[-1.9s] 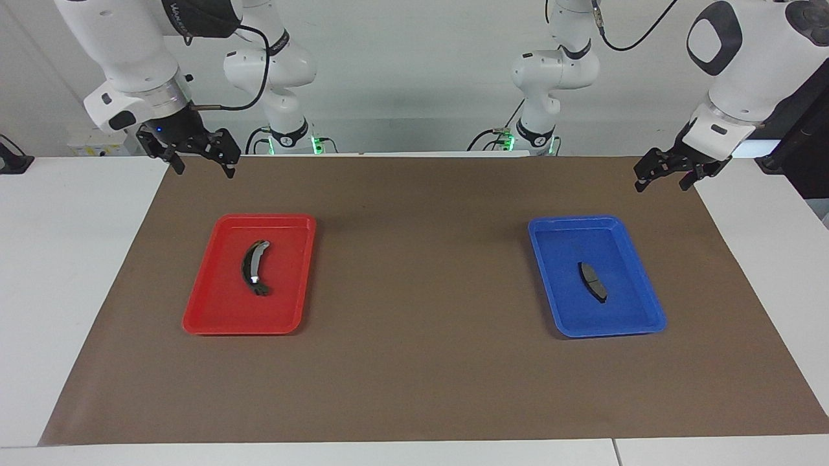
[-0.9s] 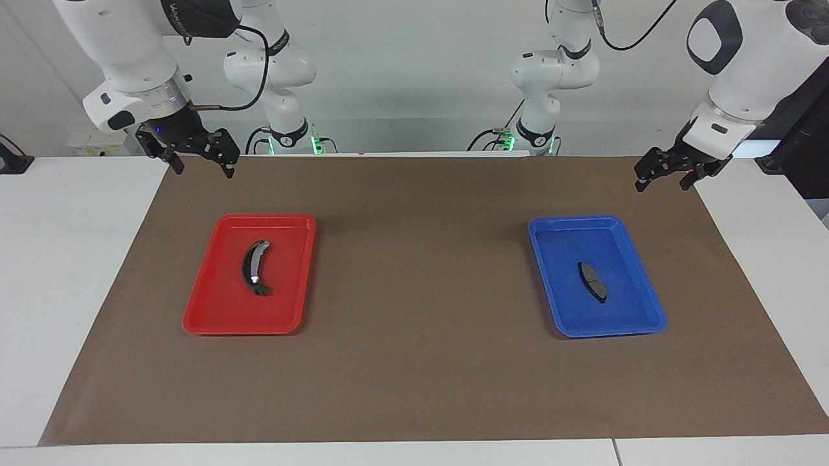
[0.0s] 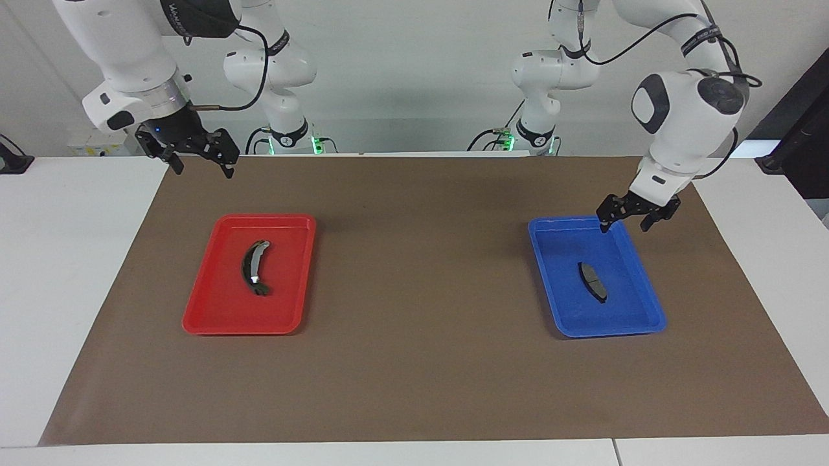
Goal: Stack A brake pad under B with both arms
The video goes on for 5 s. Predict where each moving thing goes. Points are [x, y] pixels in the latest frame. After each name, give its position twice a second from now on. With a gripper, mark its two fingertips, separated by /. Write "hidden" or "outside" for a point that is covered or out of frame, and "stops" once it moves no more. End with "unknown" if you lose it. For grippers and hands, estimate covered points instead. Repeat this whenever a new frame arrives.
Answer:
small dark brake pad: [593, 282] [593, 282] [593, 282] [593, 282] [593, 282] [594, 282] [594, 277] [553, 269] [478, 268] [441, 273] [440, 273]
robot's left gripper: [606, 229]/[643, 227] [577, 261]/[610, 256] [572, 269]/[603, 264] [572, 271]/[602, 266] [574, 274]/[605, 269] [584, 276]/[606, 272] [591, 277]/[604, 274] [547, 261]/[561, 260] [460, 260]/[474, 259] [431, 267]/[447, 266] [452, 254]/[487, 252]
robot's right gripper: [181, 170]/[228, 174] [181, 170]/[228, 174] [181, 170]/[228, 174] [181, 170]/[228, 174] [181, 170]/[228, 174] [181, 170]/[228, 174] [181, 170]/[228, 174] [178, 184]/[224, 188] [184, 241]/[225, 241] [217, 258]/[253, 256] [229, 265]/[264, 261]

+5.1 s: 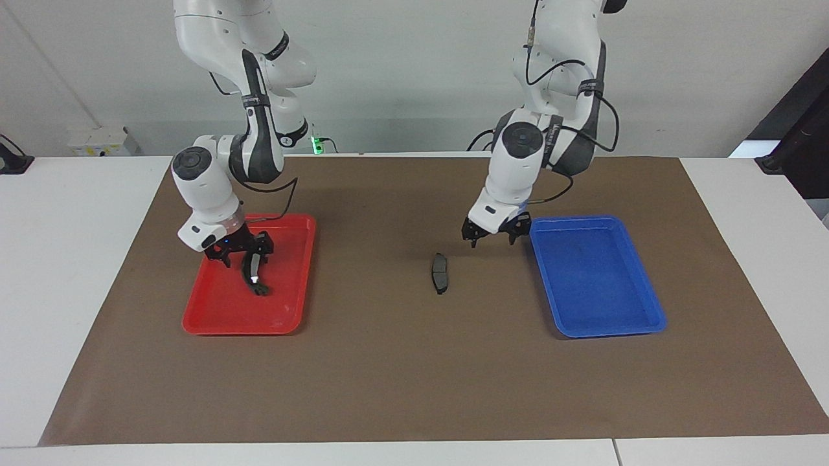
curved black and silver brake shoe: [255, 267] [255, 267] [265, 266] [306, 264] [375, 264] [423, 269] [432, 268] stops
robot's left gripper: [474, 245]/[509, 242] [552, 230]/[588, 226] [631, 187]/[671, 185] [651, 169]/[693, 167] [653, 172]/[695, 171] stops
robot's right gripper: [230, 265]/[264, 261] [239, 268]/[259, 265] [246, 268]/[262, 266] [292, 259]/[309, 259] [370, 258]/[387, 259] [411, 264]/[427, 266] [418, 264]/[433, 266] [422, 263]/[437, 265] [421, 265]/[438, 267] [413, 260]/[448, 264] [312, 253]/[354, 259]

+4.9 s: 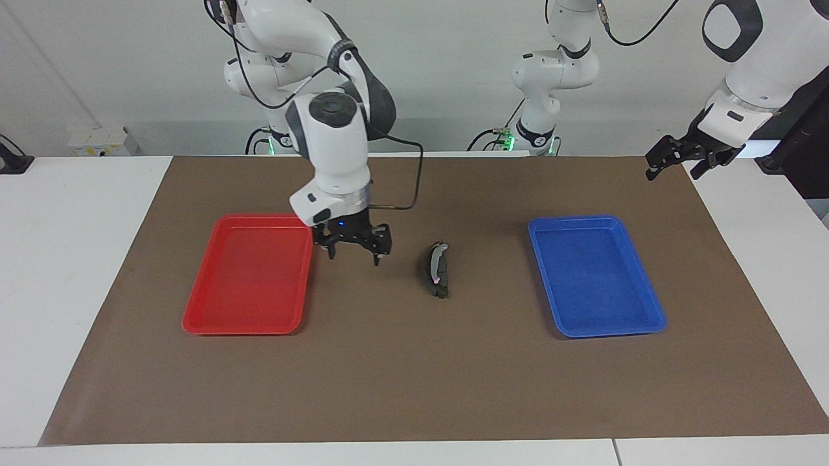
robot's right gripper: [333, 257]/[374, 263] [229, 232]/[273, 238] [167, 194]/[213, 201] [168, 166]/[214, 172] stops

